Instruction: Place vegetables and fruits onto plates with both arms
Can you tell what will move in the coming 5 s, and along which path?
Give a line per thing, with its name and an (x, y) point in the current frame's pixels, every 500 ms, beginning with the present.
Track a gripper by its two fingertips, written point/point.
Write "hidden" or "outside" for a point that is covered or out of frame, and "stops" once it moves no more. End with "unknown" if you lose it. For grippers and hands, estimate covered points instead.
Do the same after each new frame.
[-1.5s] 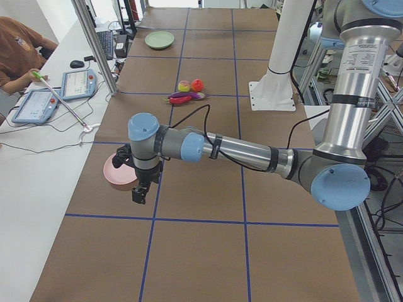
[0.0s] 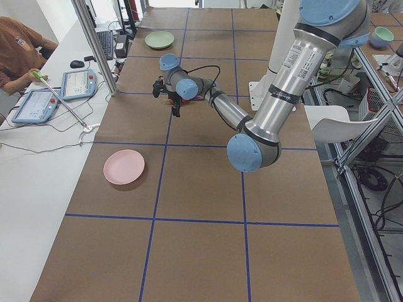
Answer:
red chili pepper: (179, 100) (179, 100) (179, 100) (179, 100) (179, 101) (178, 102) (177, 100) (172, 99) (162, 98) (150, 99) (128, 124)
robot's left gripper: (178, 117)/(181, 104) (183, 108)/(184, 96) (182, 107)/(182, 97) (181, 107)/(182, 99) (181, 105)/(181, 97) (180, 107)/(180, 99) (180, 106)/(180, 102) (174, 102)/(174, 98) (165, 98)/(165, 95) (154, 102)/(153, 98) (133, 124)/(133, 119)
robot's right gripper: (197, 7)/(198, 5) (194, 10)/(195, 7) (193, 11)/(194, 8) (193, 11)/(193, 9) (193, 12)/(194, 9) (193, 12)/(194, 9) (192, 12)/(193, 9) (186, 13)/(187, 11) (179, 24)/(181, 21) (180, 42)/(181, 37) (177, 57)/(179, 51)

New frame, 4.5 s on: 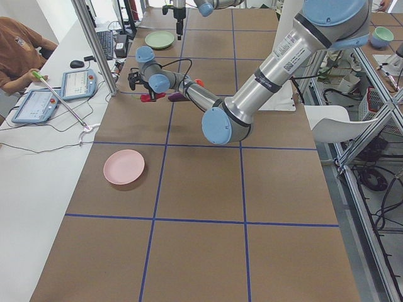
red chili pepper: (152, 97) (129, 122) (118, 141) (118, 153) (117, 163) (119, 167) (120, 171) stops
robot's left gripper: (155, 101)/(154, 97) (135, 121)/(134, 117) (115, 154)/(115, 150) (114, 165)/(114, 161) (121, 170)/(122, 167) (122, 174)/(125, 167) (120, 173)/(124, 163) stops
robot's right gripper: (180, 41)/(181, 36) (178, 56)/(180, 50) (177, 67)/(179, 61) (178, 74)/(181, 67) (180, 77)/(182, 70) (179, 79)/(181, 72) (180, 84)/(181, 77) (182, 87)/(184, 80) stops

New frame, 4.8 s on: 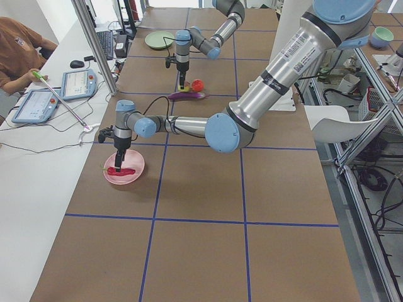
purple eggplant: (187, 96) (187, 96) (187, 96) (187, 96) (187, 96) (187, 96) (187, 96) (187, 96) (186, 95) (182, 93) (177, 91)
yellow peach: (184, 86) (184, 86) (184, 86) (182, 84) (174, 75) (166, 61) (158, 47) (159, 39) (160, 32) (160, 30) (161, 28)
robot's left gripper: (118, 172)/(122, 162) (118, 172)/(122, 162) (118, 171)/(122, 161) (123, 155)/(126, 145) (138, 121)/(139, 109) (161, 98)/(160, 87) (176, 96)/(176, 85) (183, 99)/(183, 89) (185, 100)/(185, 91) (186, 99)/(186, 94) (177, 94)/(176, 90)
robot's right gripper: (182, 90)/(183, 82) (182, 90)/(184, 82) (183, 91)/(184, 83) (180, 89)/(182, 83) (173, 79)/(175, 73) (162, 63)/(165, 57) (159, 49)/(160, 43) (159, 39)/(160, 34) (160, 35)/(160, 30) (160, 33)/(160, 28) (161, 31)/(160, 26)

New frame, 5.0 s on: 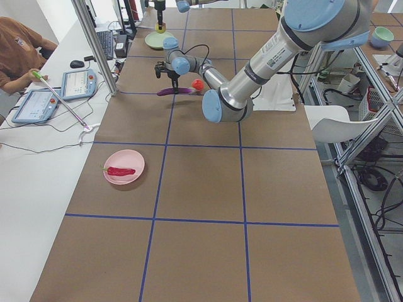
purple eggplant: (177, 91) (160, 105) (143, 119) (127, 132) (125, 147) (126, 156) (127, 160) stops
yellow peach: (161, 28) (162, 32) (163, 37) (164, 42) stops
robot's left gripper: (176, 94)/(175, 90) (154, 98)/(154, 94) (132, 120)/(134, 116) (125, 137)/(128, 132) (122, 151)/(125, 146) (125, 159)/(128, 155) (126, 164)/(129, 159) (121, 165)/(128, 155) (115, 161)/(123, 150) (114, 157)/(122, 146) (113, 155)/(121, 144)
robot's right gripper: (161, 31)/(160, 26) (162, 33)/(162, 27) (163, 39)/(162, 33) (164, 44)/(163, 36) (161, 41)/(160, 34) (163, 38)/(164, 33) (169, 44)/(170, 39) (178, 54)/(180, 49) (186, 67)/(188, 61) (190, 78)/(193, 71) (194, 85)/(197, 78)

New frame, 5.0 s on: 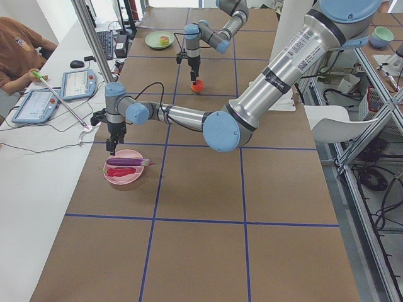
red pomegranate: (197, 86) (197, 86) (196, 84) (188, 72) (179, 60) (171, 47) (162, 28) (161, 28) (159, 28) (158, 29) (158, 33)
robot's left gripper: (113, 155)/(121, 144) (113, 155)/(121, 144) (114, 155)/(122, 144) (113, 155)/(122, 144) (115, 148)/(123, 137) (125, 150)/(134, 137) stops
robot's right gripper: (194, 85)/(197, 78) (196, 88)/(198, 80) (197, 90)/(199, 82) (195, 87)/(196, 81) (182, 69)/(185, 64) (170, 50)/(172, 45) (163, 31)/(163, 25) (163, 27)/(162, 22) (161, 32)/(160, 26) (159, 33)/(159, 26) (157, 32)/(157, 25)

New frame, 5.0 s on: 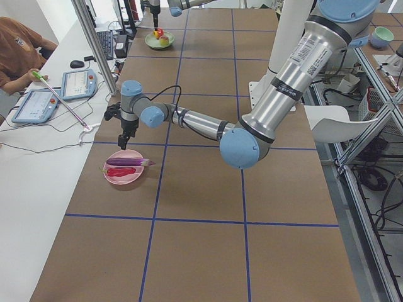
robot's left gripper: (124, 149)/(132, 138) (124, 152)/(134, 140) (132, 163)/(145, 152) (140, 181)/(152, 165) (142, 207)/(154, 187) (142, 216)/(153, 195) (146, 216)/(157, 195) (150, 230)/(162, 208) (159, 231)/(169, 208) (159, 220)/(167, 197) (161, 221)/(169, 198)
robot's right gripper: (157, 32)/(157, 25) (162, 17)/(162, 11) (181, 8)/(181, 2) (190, 9)/(191, 4) (193, 6)/(194, 3) stops

